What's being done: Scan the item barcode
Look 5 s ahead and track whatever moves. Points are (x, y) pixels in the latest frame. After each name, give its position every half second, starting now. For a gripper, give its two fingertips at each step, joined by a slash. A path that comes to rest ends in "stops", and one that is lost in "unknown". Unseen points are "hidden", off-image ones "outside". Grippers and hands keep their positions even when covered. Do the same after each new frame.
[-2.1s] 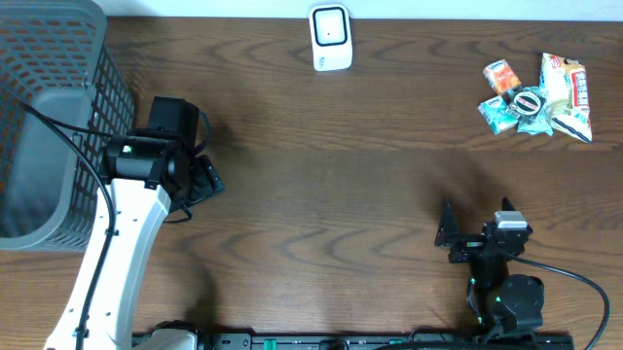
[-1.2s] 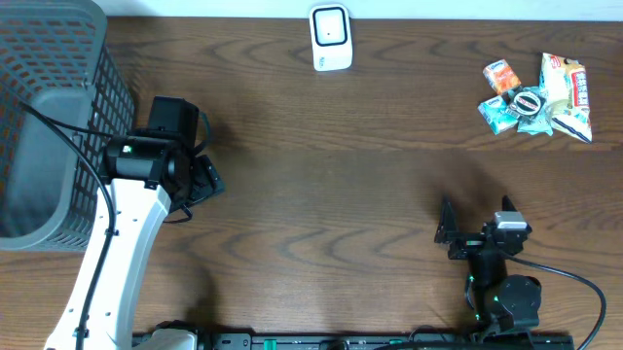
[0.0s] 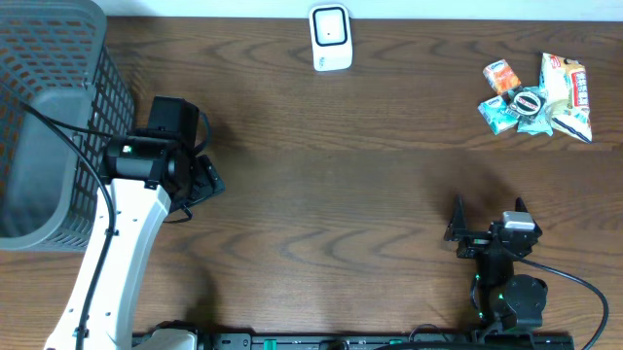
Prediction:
robot's left gripper: (154, 211)/(203, 187) (154, 211)/(203, 187) (154, 211)/(203, 187) (154, 211)/(203, 187) (154, 211)/(203, 187) (147, 211)/(197, 188) (154, 190)/(205, 170) (182, 189)/(231, 182) (171, 212)/(223, 210) (179, 211)/(229, 212) (187, 200)/(236, 205)

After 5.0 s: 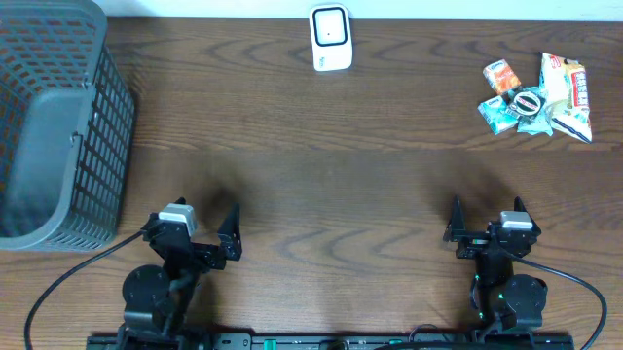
robot's left gripper: (187, 200)/(236, 205) (187, 195)/(236, 202) (189, 191)/(238, 199) (183, 198)/(230, 200) (179, 199)/(226, 199) (179, 199)/(226, 199) (179, 199)/(227, 199) (178, 198)/(227, 200) (167, 199)/(217, 198) stops

